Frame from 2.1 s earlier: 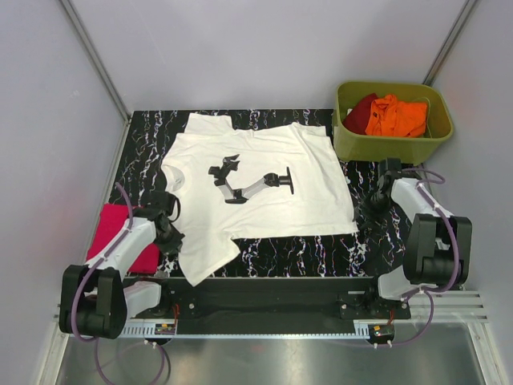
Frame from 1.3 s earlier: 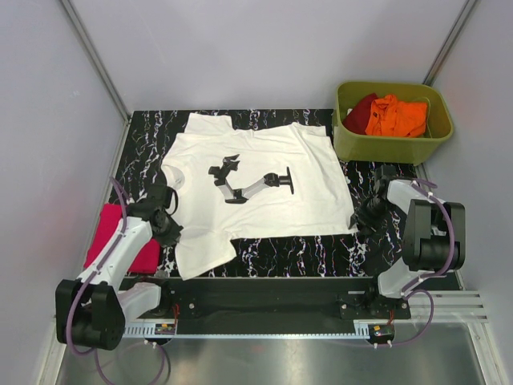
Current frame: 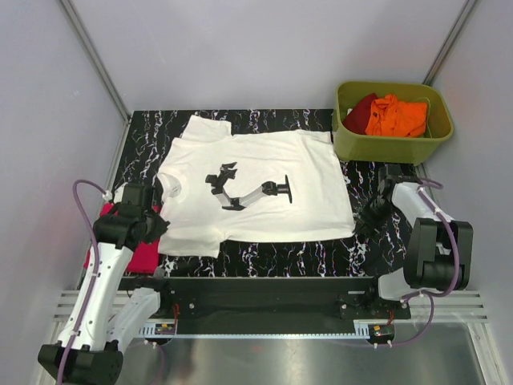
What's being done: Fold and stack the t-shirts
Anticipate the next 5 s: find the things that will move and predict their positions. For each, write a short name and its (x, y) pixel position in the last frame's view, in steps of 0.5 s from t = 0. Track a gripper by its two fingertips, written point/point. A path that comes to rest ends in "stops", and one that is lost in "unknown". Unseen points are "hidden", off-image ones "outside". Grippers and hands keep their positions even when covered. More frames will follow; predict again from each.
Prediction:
white t-shirt with robot print: (251, 187) (251, 180) (252, 173) (252, 169) stops
robot's left gripper: (163, 231)/(163, 231) (167, 204)/(167, 204) (164, 190)/(164, 190) (167, 183)/(167, 183) (168, 179)/(168, 179) (168, 177)/(168, 177) (168, 176)/(168, 176) (169, 177)/(170, 176) (158, 171)/(179, 162) (166, 208)/(185, 200) (169, 209)/(187, 201)
robot's right gripper: (355, 232)/(355, 232) (353, 205)/(353, 205) (349, 187)/(349, 187) (348, 183)/(348, 183) (346, 179)/(346, 179) (344, 175)/(344, 175) (344, 174)/(344, 174) (342, 173)/(344, 174) (343, 175)/(355, 184) (340, 194)/(354, 204) (341, 201)/(350, 210)

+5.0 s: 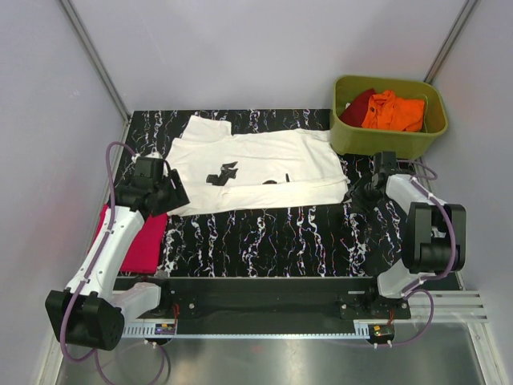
white t-shirt with robot print: (252, 168) (252, 168) (252, 168) (260, 176) (274, 187) (278, 190) stops
robot's left gripper: (169, 209)/(187, 201) (169, 209)/(187, 202) (169, 207)/(187, 200) (166, 207)/(185, 200) (164, 211)/(173, 207) (184, 220)/(194, 215) (180, 209)/(180, 209) (179, 220)/(182, 219) (170, 209)/(181, 206) (169, 206)/(185, 200) (185, 219)/(187, 219)
robot's right gripper: (342, 201)/(351, 210) (341, 198)/(349, 208) (346, 200)/(346, 200) (356, 219)/(356, 219) (371, 241)/(371, 241) (375, 241)/(375, 241) (376, 240)/(376, 240) (378, 241)/(378, 241) stops

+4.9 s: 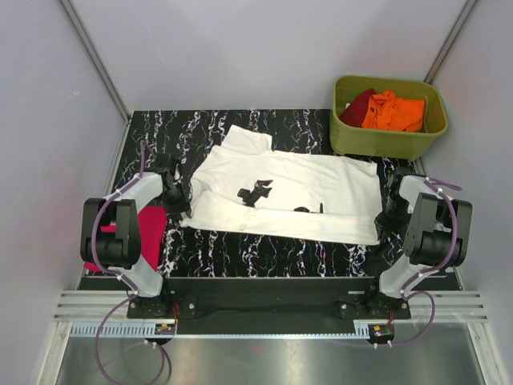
robot's left gripper: (183, 219)/(189, 217) (178, 213)/(186, 211) (187, 188)/(198, 186) (250, 217)/(254, 217) (251, 216)/(252, 216) (256, 205)/(257, 206) (270, 206)/(274, 207) (273, 218)/(277, 219) (272, 221)/(276, 221) (270, 223)/(273, 224) (265, 208)/(269, 209)
robot's right gripper: (381, 241)/(381, 241) (381, 241)/(381, 241) (378, 210)/(391, 221) (353, 199)/(355, 201) (354, 210)/(356, 211) (354, 212)/(357, 213) (336, 214)/(344, 220) (315, 221)/(326, 227) (315, 217)/(326, 222) (316, 201)/(328, 206) (322, 200)/(334, 205)

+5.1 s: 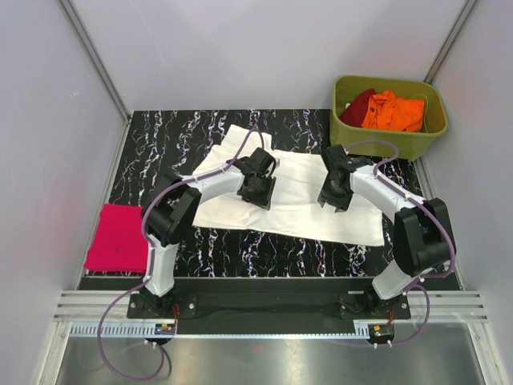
robot's left gripper: (265, 206)/(269, 207) (260, 202)/(265, 203) (217, 193)/(223, 193) (196, 203)/(199, 203) (184, 214)/(186, 214) (183, 224)/(184, 224) (183, 226)/(183, 226) (186, 195)/(191, 194) (228, 188)/(239, 185) (221, 180)/(238, 177) (228, 194)/(242, 192)
robot's right gripper: (322, 205)/(334, 210) (321, 222)/(331, 226) (279, 207)/(281, 207) (257, 213)/(257, 213) (253, 213)/(253, 213) (253, 209)/(253, 209) (252, 200)/(252, 200) (253, 200)/(253, 200) (257, 205)/(257, 205) (258, 205)/(259, 205) (267, 199)/(268, 200)

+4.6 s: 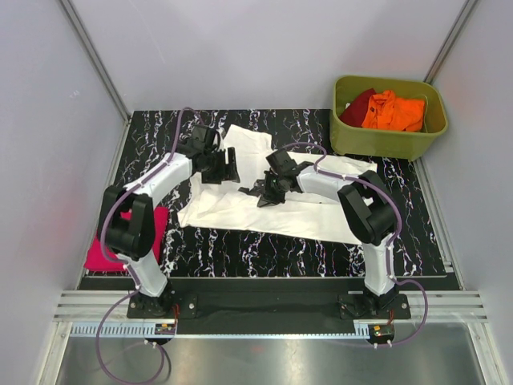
robot's left gripper: (222, 182)/(239, 180) (230, 193)/(243, 192) (237, 200)/(239, 200) (239, 202)/(240, 202) (228, 194)/(244, 194) (232, 201)/(244, 202) (229, 188)/(242, 188) (231, 191)/(240, 192) (236, 193)/(236, 193) (239, 193)/(239, 193) (243, 211)/(253, 212)

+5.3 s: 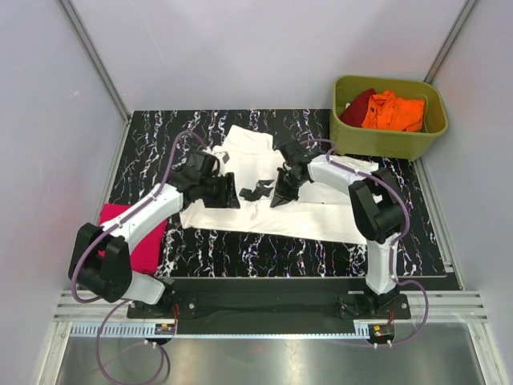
white t-shirt with robot print: (281, 192) (281, 192) (281, 192) (281, 192) (281, 192) (281, 192) (281, 192) (282, 192) (283, 192) (278, 190) (261, 184)
robot's left gripper: (227, 206)/(240, 206) (184, 213)/(196, 209) (177, 225)/(183, 224) (181, 226)/(188, 224) (186, 227)/(187, 227) (181, 219)/(181, 219) (171, 210)/(178, 208) (179, 230)/(195, 219) (186, 229)/(199, 217) (185, 207)/(185, 207) (154, 161)/(155, 161)
robot's right gripper: (271, 206)/(271, 206) (295, 215)/(296, 215) (305, 222)/(306, 222) (305, 221)/(305, 221) (306, 223)/(306, 223) (308, 226)/(308, 226) (308, 226)/(308, 226) (305, 210)/(316, 214) (308, 212)/(321, 217) (309, 216)/(322, 221) (306, 210)/(319, 215)

